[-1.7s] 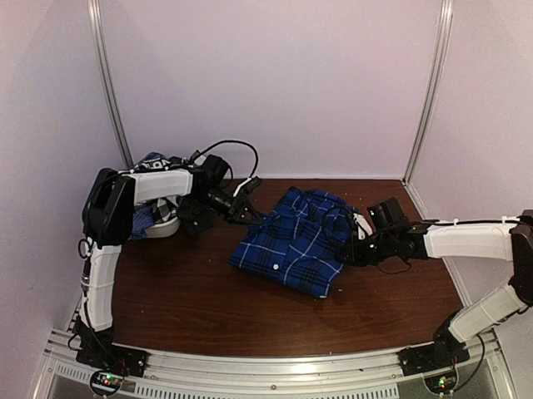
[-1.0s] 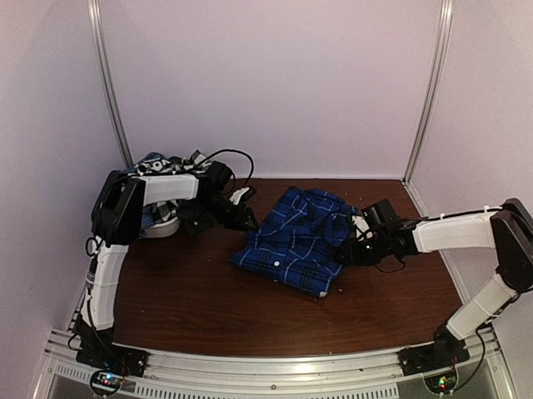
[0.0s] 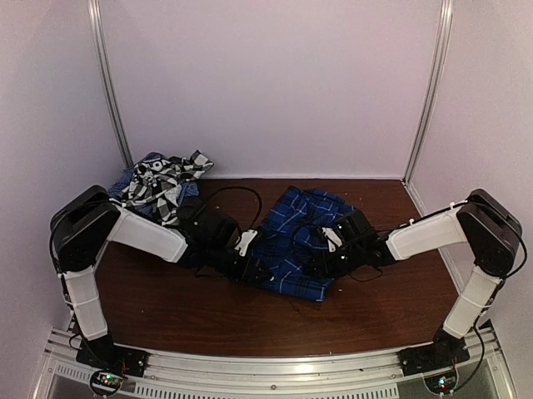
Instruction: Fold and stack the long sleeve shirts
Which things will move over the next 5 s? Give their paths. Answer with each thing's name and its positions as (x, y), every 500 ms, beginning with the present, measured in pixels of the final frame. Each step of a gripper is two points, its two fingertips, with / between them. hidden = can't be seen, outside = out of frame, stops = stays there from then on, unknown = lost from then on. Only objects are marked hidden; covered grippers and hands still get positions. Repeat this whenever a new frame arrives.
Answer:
blue plaid shirt: (295, 244) (293, 244) (292, 244) (292, 244) (292, 244) (292, 244) (292, 244) (294, 246) (296, 267) (301, 281) (304, 284)
left gripper: (268, 282)/(273, 275) (266, 287)/(272, 279) (262, 283)/(268, 273) (252, 270)/(260, 256) (237, 259)/(247, 241) (222, 252)/(232, 228) (222, 254)/(234, 231) (213, 263)/(235, 241) (209, 310)/(235, 296) (235, 320)/(251, 312) (246, 316)/(258, 308)
right gripper: (304, 273)/(303, 267) (302, 263)/(300, 254) (299, 256)/(296, 247) (304, 251)/(299, 242) (304, 278)/(298, 268) (303, 316)/(295, 304) (306, 318)/(294, 305) (317, 319)/(301, 305) (327, 333)/(317, 323) (332, 344)/(324, 334) (329, 348)/(322, 339)

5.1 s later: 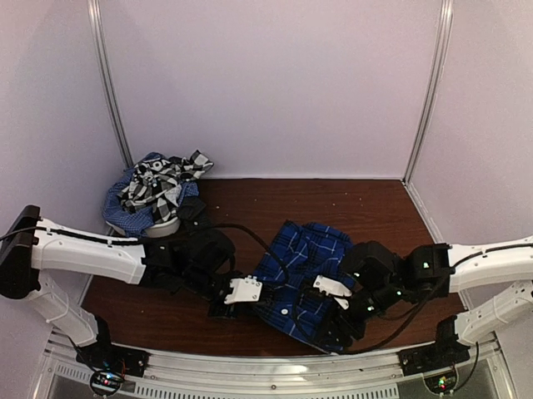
blue plaid shirt: (305, 284) (303, 283) (294, 290) (290, 291) (288, 288) (289, 286) stops
left gripper: (247, 314)/(259, 306) (248, 303)/(256, 298) (247, 314)/(252, 311) (253, 299)/(258, 296) (267, 268)/(270, 265) (263, 253)/(266, 249) (257, 239)/(260, 235) (252, 228)/(255, 225) (258, 256)/(262, 252) (260, 275)/(265, 270) (258, 277)/(263, 270)
right gripper: (327, 348)/(321, 340) (328, 352)/(321, 343) (322, 343)/(316, 335) (320, 323)/(315, 317) (319, 289)/(317, 286) (326, 279)/(324, 276) (333, 271)/(331, 268) (339, 265)/(337, 261) (329, 271)/(328, 266) (324, 271)/(322, 265) (328, 260)/(323, 253)

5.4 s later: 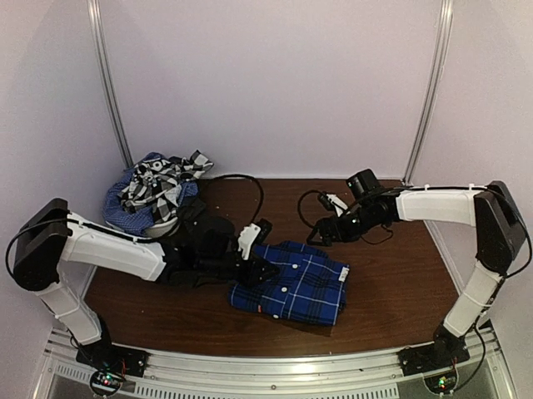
blue plaid shirt: (291, 283) (291, 285) (291, 285) (290, 287) (318, 259) (385, 218) (408, 235) (356, 262) (351, 264) (349, 264) (341, 264)
left gripper: (272, 278)/(279, 269) (281, 322)/(291, 309) (281, 321)/(292, 307) (280, 320)/(292, 306) (270, 300)/(285, 280) (244, 253)/(256, 228) (230, 248)/(241, 224) (224, 253)/(234, 228) (216, 253)/(227, 227) (212, 252)/(222, 225) (222, 251)/(232, 225)
right gripper: (321, 246)/(307, 241) (305, 244)/(297, 239) (305, 252)/(297, 247) (303, 264)/(297, 259) (328, 243)/(324, 238) (390, 206)/(387, 202) (404, 225)/(399, 223) (332, 270)/(325, 269) (351, 264)/(348, 255) (371, 260)/(370, 245) (353, 285)/(354, 272)

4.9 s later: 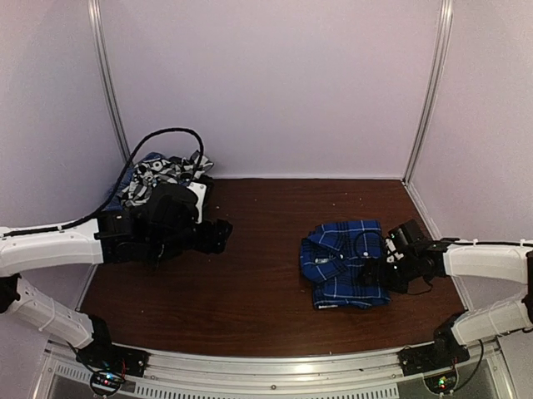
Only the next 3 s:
blue plaid shirt: (345, 264) (317, 263) (307, 257) stops
left gripper: (222, 252)/(232, 225) (223, 249)/(232, 224) (214, 238)/(223, 213) (193, 227)/(200, 202) (172, 216)/(178, 191) (159, 210)/(165, 185) (161, 210)/(167, 185)
right gripper: (361, 283)/(362, 269) (304, 298)/(301, 287) (269, 275)/(264, 266) (315, 249)/(310, 234) (362, 223)/(357, 202) (392, 206)/(386, 182) (391, 206)/(386, 182)

